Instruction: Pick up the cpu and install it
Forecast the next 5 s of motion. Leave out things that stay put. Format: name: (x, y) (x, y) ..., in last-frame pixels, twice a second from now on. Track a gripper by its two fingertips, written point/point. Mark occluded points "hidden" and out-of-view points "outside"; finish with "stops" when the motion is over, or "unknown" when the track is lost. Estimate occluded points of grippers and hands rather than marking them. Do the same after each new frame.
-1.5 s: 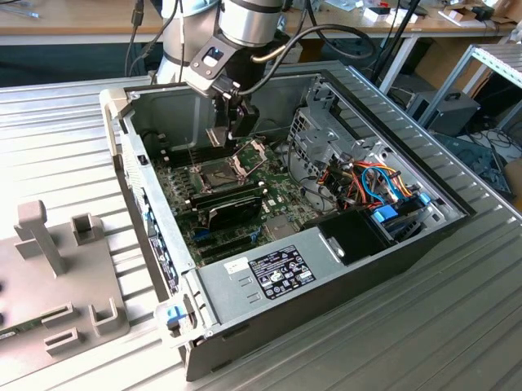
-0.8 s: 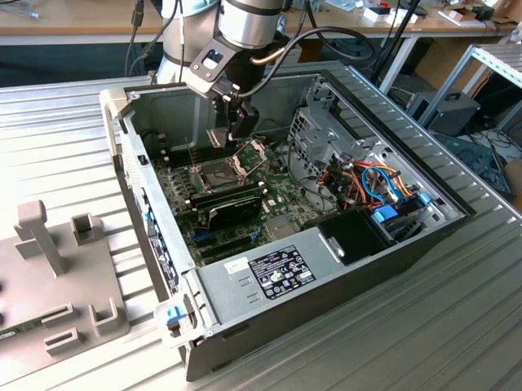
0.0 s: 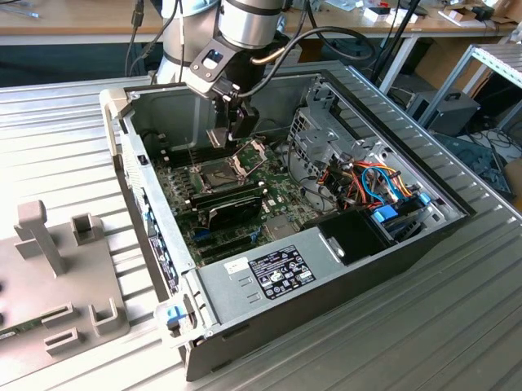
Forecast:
square silver CPU: (223, 136) (222, 139) (222, 142) (222, 145) (221, 151) (220, 155) (219, 159) (220, 161) (221, 164) stops
gripper: (230, 145)/(221, 128) (230, 147)/(220, 130) (231, 149)/(220, 132) (230, 153)/(219, 136) (229, 158)/(218, 142) (228, 162)/(218, 146) (228, 166)/(217, 150) (227, 169)/(217, 153) (228, 170)/(218, 154) (228, 177)/(218, 161) (227, 177)/(218, 161)

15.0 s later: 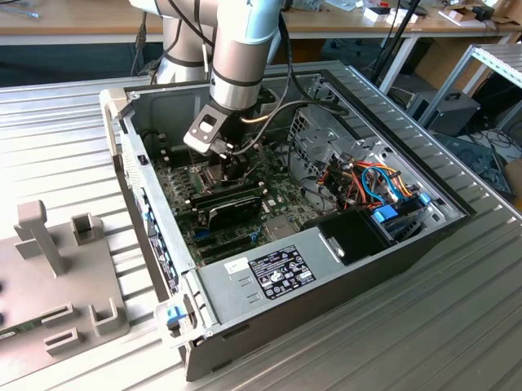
gripper: (226, 182)/(215, 164) (226, 181)/(215, 163) (227, 181)/(215, 163) (227, 180)/(216, 162) (227, 180)/(216, 162) (225, 178)/(217, 165) (225, 177)/(218, 166) (225, 176)/(218, 166) (223, 174)/(220, 168) stops

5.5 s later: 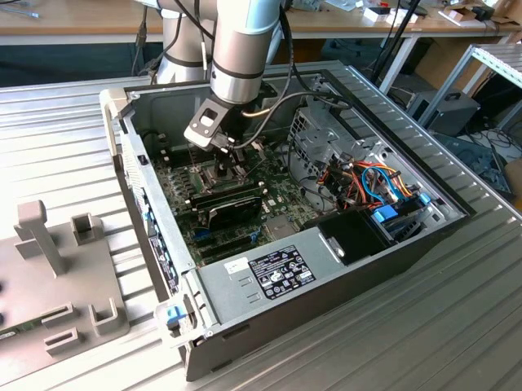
gripper: (221, 172)/(221, 172) (221, 172)/(221, 172) (221, 173)/(221, 172) (221, 173)/(221, 173) (221, 173)/(221, 172) (222, 169)/(222, 169) (223, 164)/(222, 164) (223, 160)/(223, 160) stops

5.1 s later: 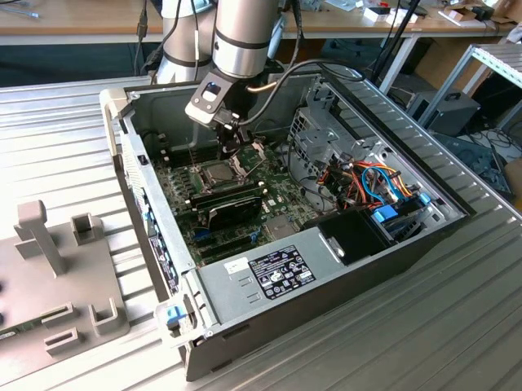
gripper: (224, 156)/(224, 156) (224, 156)/(224, 156) (225, 156)/(224, 156) (225, 156)/(224, 156) (225, 154)/(225, 154) (225, 152)/(225, 152) (225, 152)/(225, 152) (225, 152)/(225, 151) (226, 151)/(226, 151) (232, 150)/(232, 150) (239, 147)/(239, 147)

